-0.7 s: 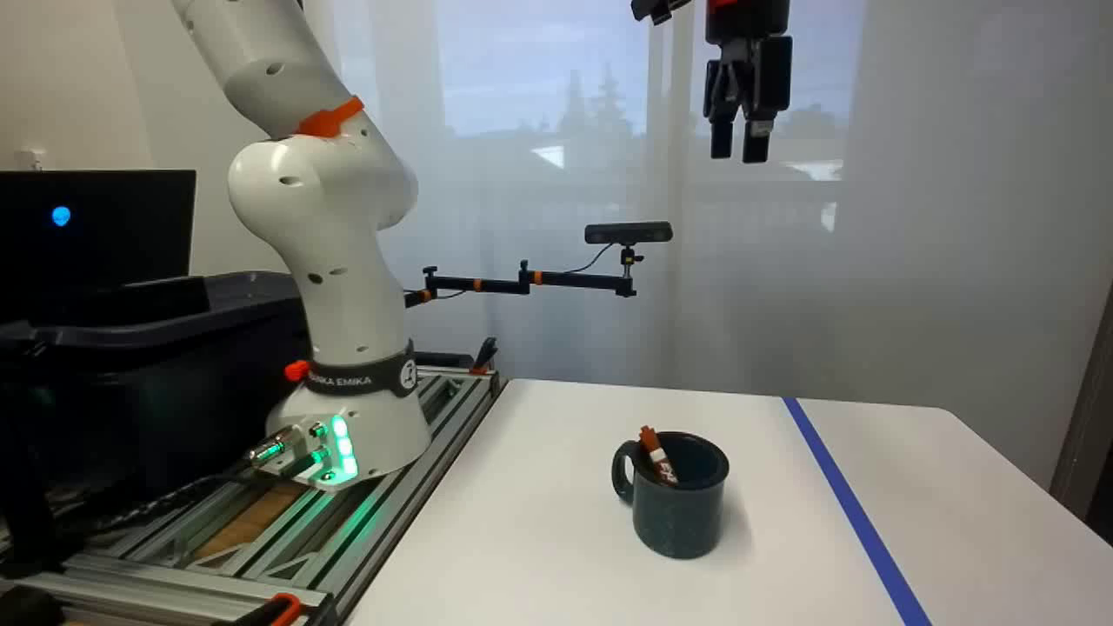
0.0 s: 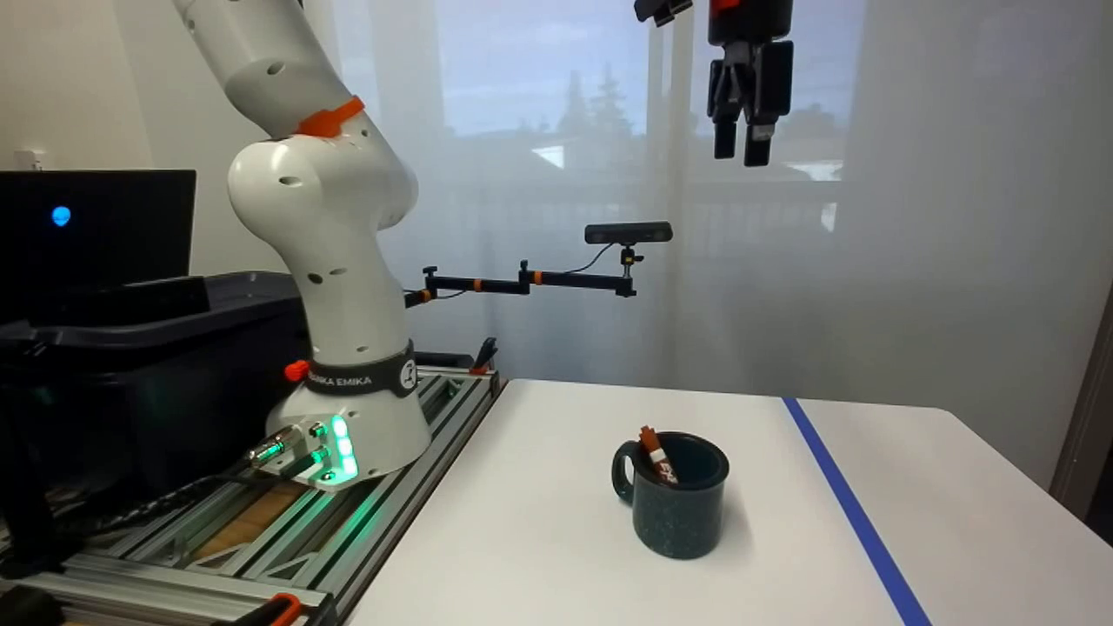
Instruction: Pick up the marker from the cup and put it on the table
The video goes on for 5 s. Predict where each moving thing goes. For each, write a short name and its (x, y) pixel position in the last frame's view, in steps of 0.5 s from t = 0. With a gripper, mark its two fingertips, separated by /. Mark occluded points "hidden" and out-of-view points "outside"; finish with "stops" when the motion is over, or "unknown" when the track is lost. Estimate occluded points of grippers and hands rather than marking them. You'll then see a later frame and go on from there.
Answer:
gripper: (757, 166)/(726, 159) (743, 262)/(741, 224) (724, 324)/(741, 277) (699, 365)/(719, 318) (675, 390)/(702, 346) (665, 401)/(695, 358) (643, 432)/(676, 388) (653, 438)/(668, 418) (655, 454)/(666, 440) (662, 464)/(672, 449) (661, 468)/(672, 452)

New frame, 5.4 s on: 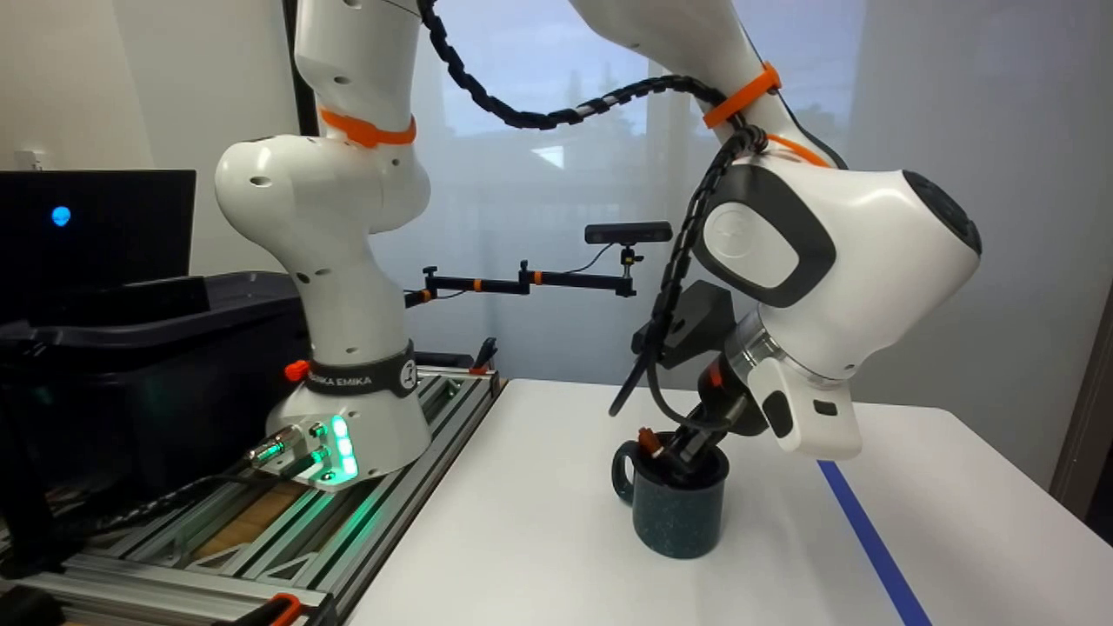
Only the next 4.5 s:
red-brown marker: (675, 478) (681, 431) (697, 398) (674, 495) (662, 569) (647, 607) (619, 619) (598, 622) (590, 624) (590, 624)
gripper: (657, 470)/(665, 460) (659, 419)/(665, 410) (674, 394)/(682, 385) (646, 477)/(660, 468) (633, 563)/(648, 552) (621, 593)/(640, 577) (607, 587)/(652, 540) (617, 475)/(652, 436) (694, 383)/(696, 357) (694, 362)/(702, 332)

